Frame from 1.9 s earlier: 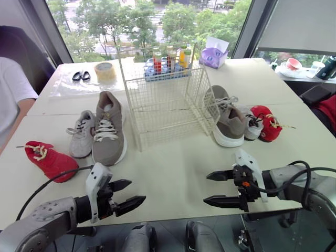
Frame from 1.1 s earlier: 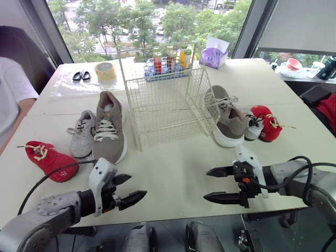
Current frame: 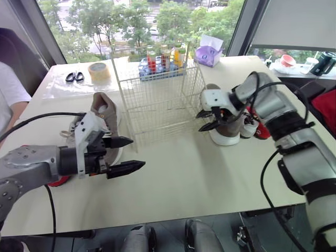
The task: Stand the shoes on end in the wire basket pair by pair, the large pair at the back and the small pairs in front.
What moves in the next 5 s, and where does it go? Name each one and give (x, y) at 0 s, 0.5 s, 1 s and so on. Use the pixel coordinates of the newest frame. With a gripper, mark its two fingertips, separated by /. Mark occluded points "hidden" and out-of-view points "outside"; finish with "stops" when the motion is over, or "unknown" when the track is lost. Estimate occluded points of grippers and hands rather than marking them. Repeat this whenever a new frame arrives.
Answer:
white wire basket: (163, 102) (163, 97) (164, 100) (164, 103) (165, 106) (169, 107) (169, 108) (168, 108) (168, 109) (166, 109) (165, 109)
large taupe sneaker: (221, 114) (222, 114) (223, 115) (224, 115) (225, 115) (224, 116) (223, 116) (222, 117) (221, 118) (218, 117) (222, 101)
left gripper: (134, 141)/(146, 163) (131, 142)/(144, 163) (134, 144)/(146, 165) (137, 145)/(148, 167) (139, 146)/(149, 169) (139, 146)/(150, 169) (149, 151)/(161, 174) (160, 156)/(173, 179) (167, 160)/(181, 183) (163, 162)/(177, 185) (157, 155)/(170, 176)
right gripper: (196, 117)/(198, 131) (193, 122)/(192, 125) (192, 129)/(191, 132) (190, 135)/(190, 139) (191, 141)/(190, 144) (200, 139)/(198, 142) (219, 131)/(210, 135) (238, 122)/(221, 127) (250, 116)/(230, 120) (240, 116)/(227, 118) (238, 102)/(232, 102)

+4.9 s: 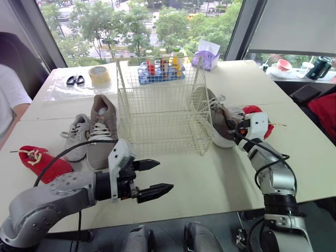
large taupe sneaker: (216, 117) (246, 39) (234, 5) (165, 34) (156, 51) (139, 16) (154, 16) (167, 18) (176, 25) (191, 12) (203, 10)
small white sneaker: (243, 124) (251, 109) (233, 115) stops
left gripper: (160, 163)/(174, 186) (144, 123)/(153, 138) (104, 31)/(106, 33) (90, 11)/(96, 10) (100, 38)/(106, 39) (87, 16)/(90, 15) (105, 21)/(109, 18) (121, 28)/(125, 25) (125, 44)/(131, 42) (122, 65)/(134, 68) (119, 80)/(138, 87)
right gripper: (231, 117)/(225, 115) (267, 45)/(259, 47) (257, 0)/(252, 3) (211, 9)/(205, 26) (198, 28)/(195, 45) (297, 0)/(291, 0) (244, 4)/(241, 0) (202, 6)/(202, 0) (206, 0)/(206, 0) outside outside

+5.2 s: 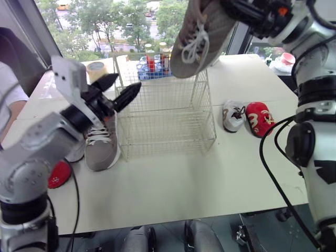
white wire basket: (165, 108) (165, 108) (165, 108) (165, 108) (166, 107) (167, 107) (169, 107) (171, 106) stops
large taupe sneaker: (204, 30) (200, 38) (187, 63) (188, 67) (189, 67) (191, 67) (193, 66) (195, 66) stops
large taupe sneaker: (102, 132) (103, 132) (103, 132) (103, 132) (103, 132) (102, 124) (94, 99) (85, 74) (95, 47) (134, 32) (153, 38)
left gripper: (119, 74)/(141, 83) (127, 100)/(148, 104) (125, 107)/(146, 110) (102, 96)/(124, 99) (71, 81)/(93, 84) (91, 91)/(94, 95) (76, 66)/(82, 73) (62, 41)/(70, 51) (67, 14)/(77, 23) (113, 5)/(123, 8) (135, 15)/(145, 18)
right gripper: (223, 0)/(219, 0) (214, 14)/(204, 26) (209, 29)/(197, 50) (230, 22)/(221, 47) (243, 43)/(237, 76) (203, 116)/(209, 149) (207, 102)/(208, 133) (212, 89)/(207, 117) (224, 76)/(214, 101) (238, 68)/(226, 90) (242, 64)/(229, 83)

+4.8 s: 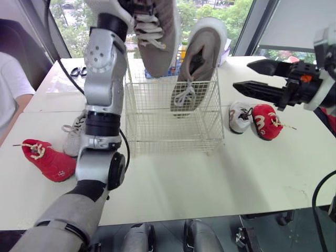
white wire basket: (172, 106) (172, 106) (172, 106) (172, 107) (171, 107) (170, 108) (167, 108) stops
large taupe sneaker: (197, 66) (197, 66) (197, 66) (196, 67) (195, 69) (194, 69) (191, 69) (188, 68) stops
large taupe sneaker: (155, 24) (151, 54) (151, 65) (151, 66) (151, 68) (150, 69) (148, 69) (145, 68) stops
small white sneaker: (240, 118) (240, 118) (240, 118) (239, 118) (238, 118) (236, 118) (236, 116) hidden hidden (176, 27) (162, 43)
small white sneaker: (81, 134) (81, 134) (81, 134) (81, 134) (82, 134) (81, 135) (78, 136) (76, 138) stops
left gripper: (138, 0)/(148, 0) (131, 33)/(141, 38) (114, 51)/(141, 61) (129, 92)/(152, 105) (145, 133)/(163, 150) (153, 149)/(171, 168) (154, 150)/(172, 170) (128, 107)/(139, 117) (104, 58)/(106, 53) (112, 45)/(109, 35) (124, 42)/(132, 38)
right gripper: (246, 65)/(233, 85) (237, 62)/(225, 81) (233, 68)/(220, 82) (239, 93)/(223, 102) (246, 119)/(226, 121) (244, 124)/(224, 126) (241, 115)/(225, 118) (269, 56)/(256, 57) (265, 10)/(255, 16) (198, 32)/(187, 55) (186, 42)/(176, 71)

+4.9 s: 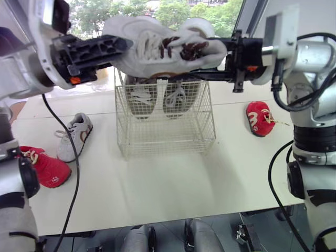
large taupe sneaker: (143, 67) (145, 67) (146, 67) (146, 67) (146, 67) (146, 67) (145, 66) (146, 66) (150, 67) (154, 67) (154, 67)
small white sneaker: (164, 48) (155, 23) (160, 10) (175, 24) (177, 30) (180, 32) (197, 46) (210, 61) (210, 76) (201, 96) (182, 109)
left gripper: (126, 46)/(133, 43) (118, 23)/(125, 19) (127, 15)/(133, 10) (143, 33)/(150, 28) (146, 41)/(152, 36) (142, 54)/(155, 55) (136, 88)/(153, 99) (135, 113)/(151, 130) (135, 124)/(150, 139) (133, 124)/(148, 138) (130, 125)/(144, 138)
right gripper: (181, 43)/(168, 79) (207, 37)/(208, 40) (213, 21)/(223, 8) (206, 5)/(213, 0) (213, 1)/(217, 0) (219, 0)/(222, 0) (218, 8)/(212, 18) (215, 26)/(206, 42) (207, 48)/(204, 64) (197, 67)/(194, 82) (203, 59)/(200, 85)

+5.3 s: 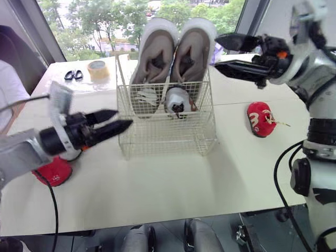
white wire basket: (166, 107) (169, 106) (171, 106) (172, 106) (173, 106) (174, 107) (174, 107) (174, 107) (174, 107) (174, 107) (171, 108)
large taupe sneaker: (190, 67) (194, 65) (197, 65) (199, 65) (200, 65) (200, 67) (200, 67) (200, 67) (200, 67) (200, 67) (195, 69)
large taupe sneaker: (154, 67) (157, 65) (160, 65) (161, 65) (163, 65) (163, 66) (163, 66) (162, 66) (162, 66) (163, 67) (159, 69)
small white sneaker: (182, 109) (184, 108) (186, 108) (188, 108) (189, 108) (189, 108) (188, 108) (188, 108) (188, 108) (188, 108) (185, 109)
small white sneaker: (76, 137) (77, 135) (75, 116) (69, 87) (74, 54) (115, 43) (137, 77) (141, 95) (142, 101) (143, 103) (140, 104)
left gripper: (119, 111)/(133, 121) (86, 103)/(94, 109) (66, 84)/(72, 88) (54, 56)/(63, 62) (54, 27)/(64, 35) (96, 21)/(107, 29) (123, 57)/(133, 63) (125, 80)/(137, 88) (117, 90)/(130, 101) (122, 125)/(137, 143) (156, 137)/(175, 156)
right gripper: (214, 39)/(213, 65) (194, 107)/(203, 139) (187, 130)/(197, 163) (189, 123)/(195, 154) (191, 112)/(193, 141) (196, 98)/(194, 122) (197, 98)/(195, 122) (200, 96)/(198, 117) (205, 93)/(204, 112) (251, 62)/(244, 68) (285, 107)/(258, 107)

